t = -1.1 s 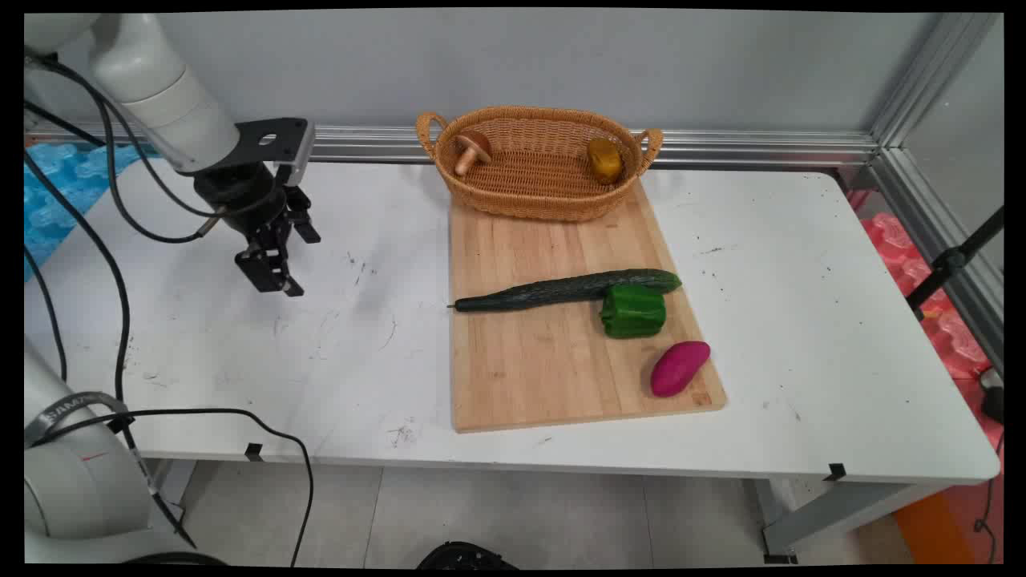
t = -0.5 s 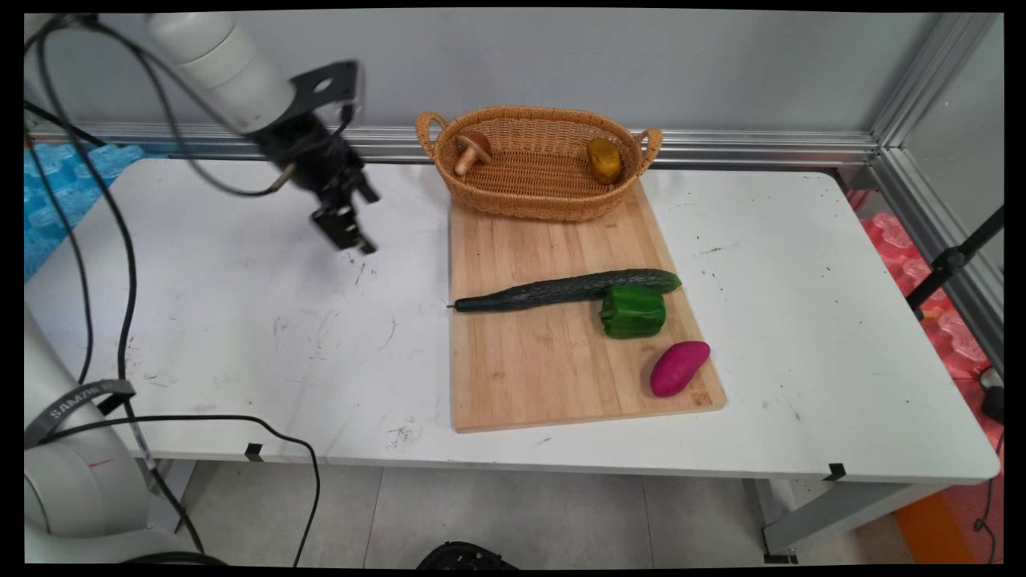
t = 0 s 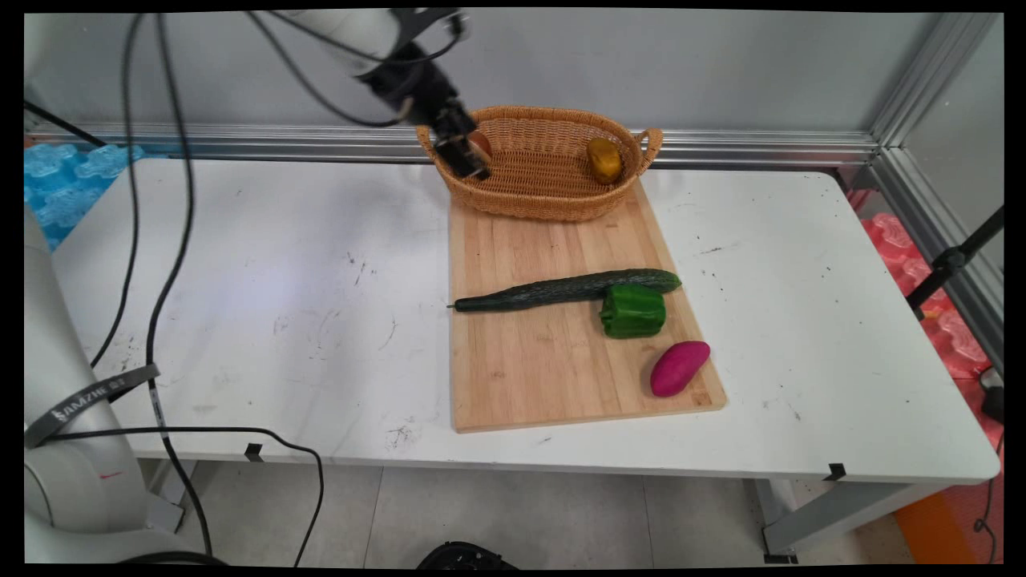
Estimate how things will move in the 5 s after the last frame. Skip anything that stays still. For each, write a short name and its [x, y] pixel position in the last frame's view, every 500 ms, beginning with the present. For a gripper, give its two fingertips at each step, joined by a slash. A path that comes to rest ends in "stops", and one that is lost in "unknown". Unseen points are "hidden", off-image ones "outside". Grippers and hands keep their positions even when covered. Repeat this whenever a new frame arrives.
black robot gripper: [483, 176]/[473, 130] [527, 168]/[515, 129] [571, 159]/[557, 128] [608, 154]/[592, 129] [619, 161]/[602, 138] [619, 163]/[603, 141] [616, 164]/[600, 142] [612, 165]/[596, 143] [605, 168]/[591, 146] [601, 165]/[590, 146] [599, 158]/[587, 140]

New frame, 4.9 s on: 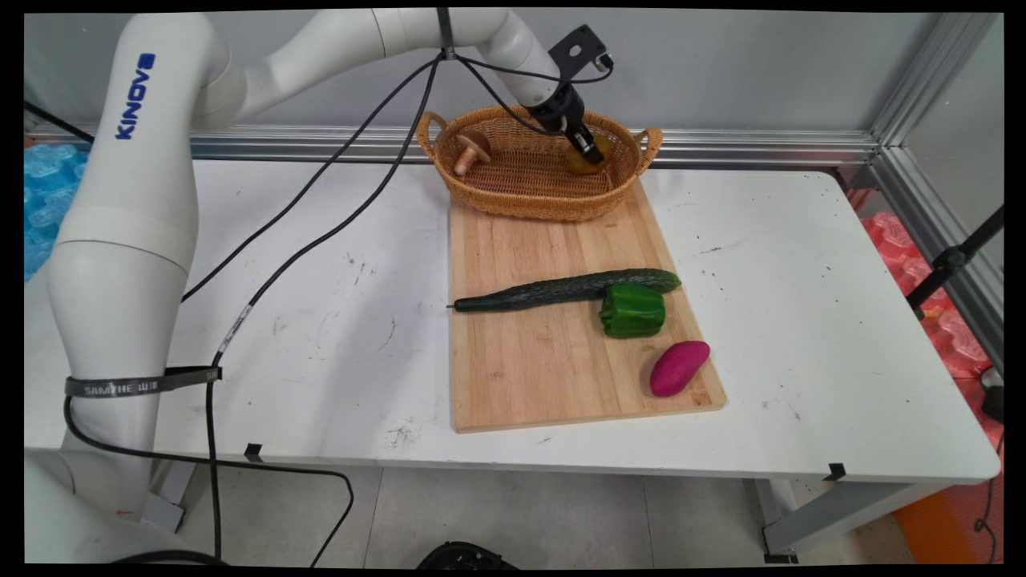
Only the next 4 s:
yellow-brown potato: [587, 154] [594, 136] [604, 131] [598, 161] [549, 229] [518, 290] [524, 319] [530, 332] [534, 340]
black robot gripper: [598, 160]/[587, 143] [603, 142]/[592, 125] [614, 139]/[603, 119] [606, 173]/[597, 144] [554, 243]/[549, 208] [523, 304]/[526, 267] [527, 335]/[530, 297] [534, 347]/[535, 307] [539, 354]/[539, 313]

